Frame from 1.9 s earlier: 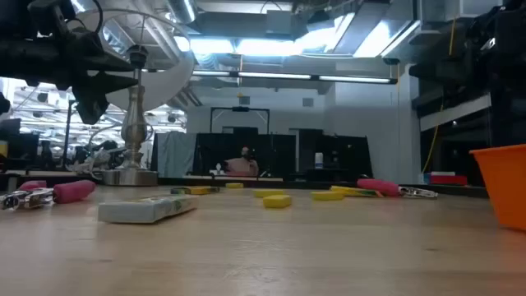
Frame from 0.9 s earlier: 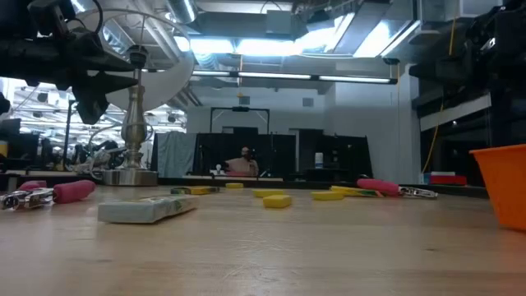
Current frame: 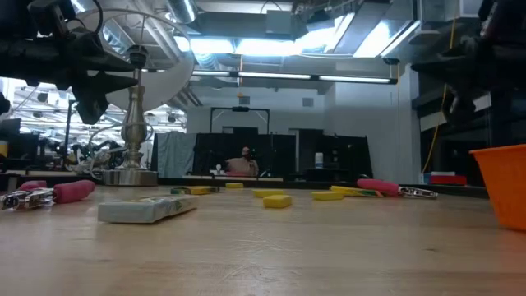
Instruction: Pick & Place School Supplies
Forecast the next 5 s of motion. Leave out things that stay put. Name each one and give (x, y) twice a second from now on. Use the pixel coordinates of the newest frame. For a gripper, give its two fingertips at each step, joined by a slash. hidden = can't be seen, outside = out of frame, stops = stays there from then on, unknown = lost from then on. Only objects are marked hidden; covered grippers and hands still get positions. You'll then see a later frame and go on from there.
robot's left gripper: (137, 82)/(135, 73) (137, 82)/(135, 73) (146, 84)/(147, 75) (147, 41)/(145, 31) (150, 26)/(148, 16) (185, 14)/(186, 4) (174, 106)/(180, 102) (177, 161)/(195, 155) (174, 176)/(196, 173) (186, 172)/(207, 177) (189, 178)/(210, 182)
robot's right gripper: (412, 56)/(412, 58) (409, 63)/(409, 66) (414, 37)/(414, 40) (418, 22)/(417, 24) (417, 14)/(416, 16) outside outside outside outside outside outside

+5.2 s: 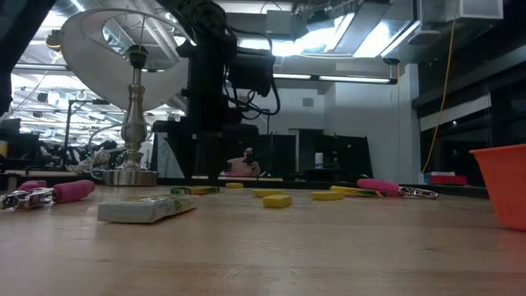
yellow and green crayon box: (195, 191) (196, 191) (197, 191) (198, 191) (197, 191) (203, 181) (228, 146) hidden hidden hidden hidden
robot's left gripper: (188, 179)/(208, 183) (180, 185)/(202, 187) (181, 186)/(204, 186) (184, 185)/(209, 185) (181, 193)/(206, 194) (185, 191)/(199, 192) (219, 120)/(230, 110) outside outside outside outside

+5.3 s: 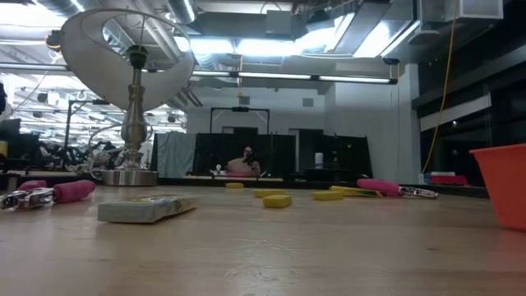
robot's left gripper: outside outside outside outside outside (158, 27)/(163, 11) (158, 39)/(166, 24) (161, 36)/(170, 20) (162, 32)/(170, 15) stops
robot's right gripper: outside outside outside outside outside outside outside outside outside outside (499, 79)/(524, 86)

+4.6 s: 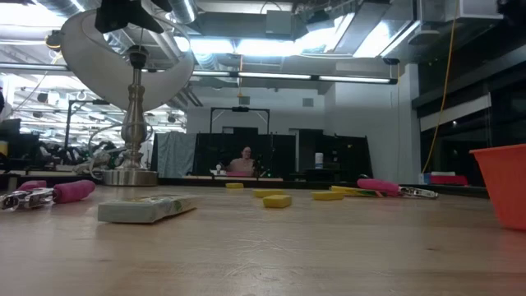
yellow and green crayon box: (357, 192) (357, 192) (357, 192) (357, 192) (357, 192) (357, 192) (357, 192) (354, 188) (350, 184) (347, 180) (300, 90)
robot's left gripper: (163, 32)/(170, 15) (163, 32)/(170, 15) (136, 42)/(145, 29) (136, 29)/(143, 14) (145, 27)/(150, 12) (148, 31)/(154, 18) (146, 31)/(153, 17) (145, 31)/(153, 17) stops
robot's right gripper: outside (446, 65)/(469, 77) (299, 46)/(314, 63) (313, 96)/(313, 98) (337, 122)/(341, 125) (340, 163)/(339, 162) (344, 184)/(342, 180) (346, 189)/(346, 185) (347, 189)/(348, 187) (338, 180)/(341, 181) (271, 81)/(277, 92)

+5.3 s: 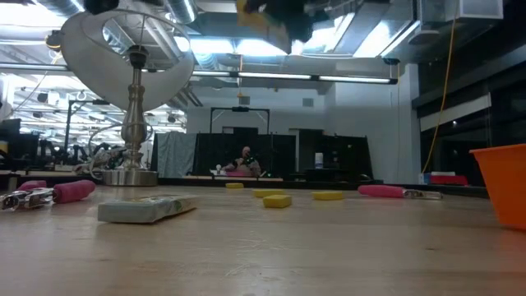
yellow and green crayon box: (265, 22) (409, 21) (505, 12) hidden hidden hidden hidden hidden hidden hidden hidden
robot's left gripper: (164, 4)/outside (165, 4)/outside outside outside outside outside (132, 37)/(141, 20) (104, 45)/(112, 25) (119, 102)/(144, 83) (141, 155)/(164, 145) (160, 165)/(171, 161)
robot's right gripper: outside/(252, 19) (401, 6)/(406, 22) outside outside outside outside (267, 24)/(290, 64) outside/(253, 26) outside/(339, 33) outside outside

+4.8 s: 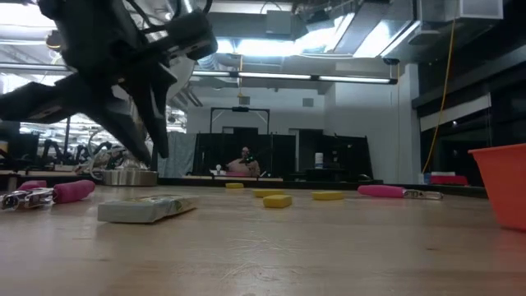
white printed box: (149, 209) (149, 209) (149, 209) (149, 209) (149, 209) (149, 209) (149, 209) (150, 209) (156, 205) (188, 146) (225, 65)
robot's left gripper: (155, 162)/(163, 159) (124, 167)/(158, 156) (136, 137)/(167, 129) (134, 153)/(165, 154) (146, 161)/(192, 163) (138, 182)/(192, 187) (141, 182)/(194, 186) (139, 206)/(194, 213) (159, 207)/(185, 210) (191, 151)/(210, 150) (263, 22)/(275, 11)

